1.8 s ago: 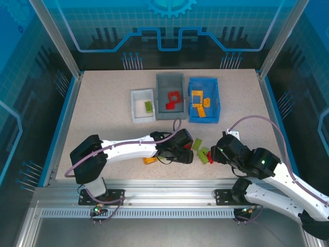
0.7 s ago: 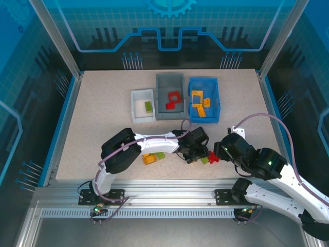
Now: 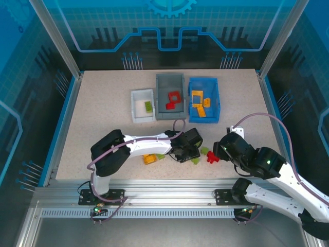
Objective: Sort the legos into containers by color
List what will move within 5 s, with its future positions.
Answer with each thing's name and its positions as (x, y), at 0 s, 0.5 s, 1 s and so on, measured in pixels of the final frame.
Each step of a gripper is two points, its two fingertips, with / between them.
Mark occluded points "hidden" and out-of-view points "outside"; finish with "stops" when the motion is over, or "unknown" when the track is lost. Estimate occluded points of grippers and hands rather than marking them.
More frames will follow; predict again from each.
white bin: (143, 105) (143, 105) (143, 105) (143, 105) (143, 105) (142, 105) (140, 111) stops
long green lego brick: (193, 157) (193, 157) (176, 139) (158, 121) (141, 103) (143, 106) (139, 112) (136, 114) stops
green lego brick: (149, 107) (149, 107) (149, 107) (149, 107) (149, 107) (148, 106) (146, 112) stops
robot's left gripper: (188, 159)/(196, 156) (187, 161)/(199, 155) (188, 163)/(193, 160) (175, 148)/(179, 146) (138, 103)/(142, 101) (137, 107)/(145, 105) (132, 93)/(141, 91) (128, 106)/(134, 104) (108, 135)/(114, 131) (104, 141)/(110, 137) (104, 141)/(110, 137)
robot's right gripper: (217, 145)/(228, 146) (216, 145)/(228, 145) (213, 143)/(225, 143) (204, 142)/(214, 141) (180, 134)/(190, 132) (173, 129)/(183, 127) (154, 145)/(164, 139) (155, 144)/(165, 139) (142, 149)/(151, 143) (141, 151)/(148, 146) (138, 153)/(144, 148)

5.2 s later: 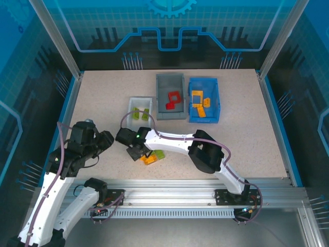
round orange lego piece: (142, 153) (141, 153) (141, 154) hidden hidden (207, 109) (207, 110) stops
robot's left gripper: (104, 141)/(110, 137) (103, 141)/(109, 136) (98, 144)/(104, 140) (97, 153)/(104, 148) (122, 136)/(129, 130) (162, 131)/(171, 129) (170, 133)/(180, 134) (172, 138)/(182, 140) (152, 147)/(164, 148) (141, 152)/(153, 149) (146, 153)/(154, 151)
robot's right gripper: (136, 155)/(143, 149) (133, 152)/(142, 145) (136, 157)/(145, 150) (139, 155)/(143, 152) (177, 114)/(183, 113) (205, 109)/(210, 109) (204, 109)/(213, 109) (208, 96)/(216, 97) (192, 143)/(202, 141) (178, 154)/(187, 150) (176, 153)/(186, 149)

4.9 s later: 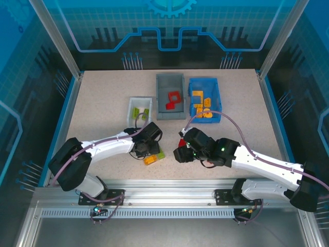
small green lego brick: hidden hidden hidden hidden (145, 152) (145, 152) hidden hidden (140, 109) stops
robot's left gripper: (145, 153)/(155, 150) (143, 155)/(149, 153) (142, 151)/(147, 151) (136, 148)/(148, 146) (140, 148)/(150, 146) (138, 150)/(149, 148) (139, 154)/(147, 153) (130, 131)/(136, 129) (137, 105)/(142, 104) (134, 105)/(143, 103) (115, 126)/(125, 121)
robot's right gripper: (177, 153)/(186, 149) (176, 153)/(185, 149) (175, 154)/(184, 149) (175, 154)/(184, 150) (175, 154)/(184, 150) (174, 153)/(183, 149) (174, 153)/(183, 149) (167, 144)/(177, 138) (154, 130)/(166, 124) (159, 136)/(171, 131) (149, 153)/(161, 142)

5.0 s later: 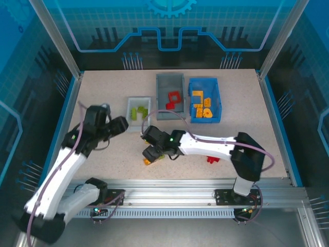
orange lego brick: (150, 140) hidden hidden hidden hidden (210, 109) stops
long green lego brick: (159, 152) (159, 152) (159, 152) (160, 153) (160, 153) (160, 153) (160, 153) (160, 153) (160, 153) (158, 148) (153, 137)
robot's left gripper: (115, 127)/(125, 122) (110, 145)/(119, 140) (112, 145)/(120, 140) (126, 134)/(134, 129) (171, 124)/(181, 124) (176, 126)/(186, 125) (170, 129)/(180, 129) (157, 146)/(168, 146) (148, 154)/(161, 151) (154, 153)/(164, 151) (158, 152)/(163, 150)
robot's right gripper: (149, 153)/(160, 142) (149, 146)/(158, 136) (149, 144)/(152, 140) (175, 126)/(180, 123) (206, 108)/(211, 108) (207, 105)/(215, 105) (199, 97)/(209, 96) (198, 121)/(209, 119) (180, 155)/(190, 149) stops

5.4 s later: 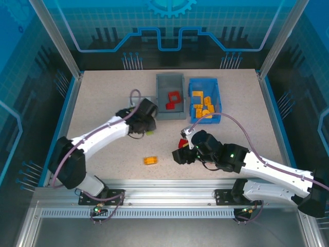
long green lego brick: (149, 129) (142, 123) (138, 120) (138, 120) (138, 120) (138, 120) (138, 120) hidden hidden hidden hidden
red lego piece: (182, 144) hidden hidden hidden (182, 144) (181, 144) (178, 143) hidden hidden (164, 104) (164, 104)
robot's left gripper: (146, 127)/(151, 126) (136, 115)/(141, 115) (132, 112)/(142, 111) (145, 131)/(155, 132) (140, 142)/(151, 143) (141, 142)/(151, 143) (141, 142)/(151, 142) (145, 125)/(157, 125) (158, 109)/(171, 109) (156, 110)/(169, 111) (146, 126)/(158, 126)
robot's right gripper: (174, 152)/(184, 147) (159, 141)/(169, 134) (172, 137)/(183, 134) (179, 143)/(191, 144) (176, 141)/(187, 143) (176, 142)/(186, 143) (174, 141)/(180, 142) (171, 111)/(176, 111) (164, 96)/(169, 97) (163, 93)/(171, 94) (170, 86)/(179, 86)

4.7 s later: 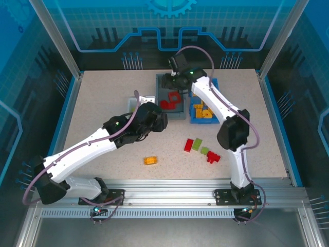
green lego brick: (197, 144) (197, 144) (197, 144) hidden (197, 144) (196, 145) (195, 145) hidden hidden hidden (140, 116)
robot's left gripper: (151, 117)/(163, 117) (150, 132)/(162, 133) (174, 145)/(185, 148) (197, 136)/(207, 140) (193, 137)/(203, 142) (191, 141)/(200, 145) (191, 144)/(197, 147) (192, 142)/(197, 145) (174, 114)/(179, 115) (157, 111)/(162, 111) (133, 114)/(138, 113)
robot's right gripper: (164, 84)/(173, 85) (179, 101)/(189, 100) (211, 135)/(222, 135) (225, 138)/(236, 140) (226, 138)/(237, 140) (224, 137)/(235, 139) (224, 137)/(235, 139) (223, 138)/(234, 140) (219, 134)/(230, 135) (206, 134)/(216, 133) (173, 141)/(183, 137)

